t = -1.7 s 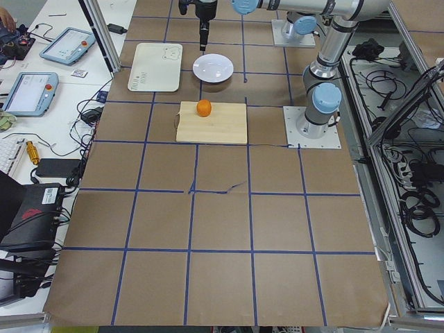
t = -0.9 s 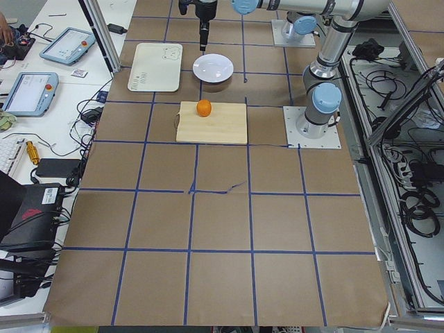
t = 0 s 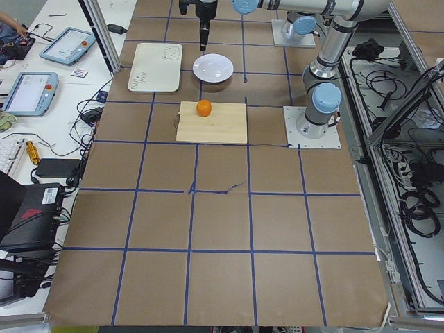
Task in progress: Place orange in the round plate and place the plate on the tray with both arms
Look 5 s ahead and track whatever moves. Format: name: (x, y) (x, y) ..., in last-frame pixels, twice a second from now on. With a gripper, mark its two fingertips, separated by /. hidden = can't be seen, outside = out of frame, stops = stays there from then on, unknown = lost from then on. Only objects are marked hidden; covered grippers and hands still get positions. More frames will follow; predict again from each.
orange: (204, 108) (204, 108) (204, 108) (204, 108) (204, 108) (204, 108) (205, 108) (204, 103) (203, 94) (204, 86) (210, 76)
robot's left gripper: (204, 52)/(204, 38) (204, 52)/(204, 38) (204, 52)/(204, 38) (207, 65)/(207, 51) (214, 93)/(211, 79) (210, 108)/(208, 95) (208, 115)/(206, 102) (206, 116)/(205, 104) (205, 112)/(203, 101) (205, 87)/(203, 77) (215, 71)/(211, 62)

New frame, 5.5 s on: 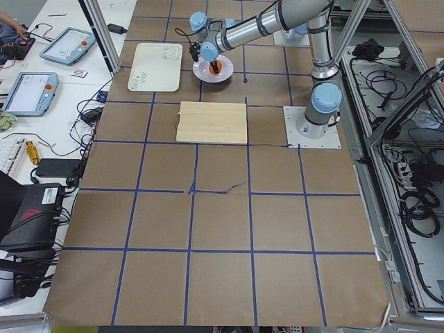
orange: (215, 67) (215, 68) (214, 68) (214, 68) (214, 68) (214, 68) (214, 69) (214, 70) (203, 64) (192, 58) (181, 54)
round white plate: (213, 68) (213, 68) (213, 68) (213, 68) (213, 68) (213, 68) (213, 69) (212, 70) (201, 64) (190, 58) (179, 54)
robot's left gripper: (218, 73)/(214, 64) (213, 65)/(209, 53) (211, 47)/(209, 34) (206, 44)/(205, 31) (204, 45)/(203, 32) (207, 46)/(206, 33) (211, 48)/(209, 34) stops
robot's right gripper: outside outside (200, 15)/(202, 10) (204, 41)/(205, 39) (207, 54)/(208, 52) (209, 58)/(211, 57) (211, 61)/(215, 61) (215, 65)/(218, 65) (217, 66)/(218, 66) (207, 59)/(207, 59) (186, 53)/(186, 53)

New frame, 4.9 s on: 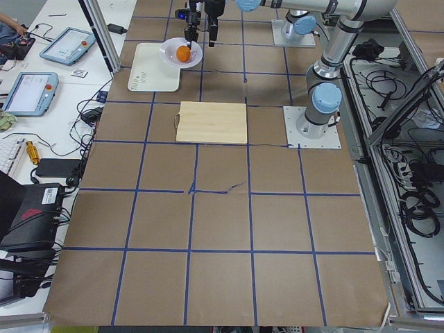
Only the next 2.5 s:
orange: (183, 53) (173, 59) (163, 64) (160, 66) stops
round white plate: (181, 53) (171, 58) (162, 63) (158, 65) stops
robot's right gripper: (190, 52)/(191, 52) (173, 60)/(173, 60) (168, 61)/(170, 61) (160, 53)/(167, 53) (159, 35)/(165, 31) (169, 5)/outside

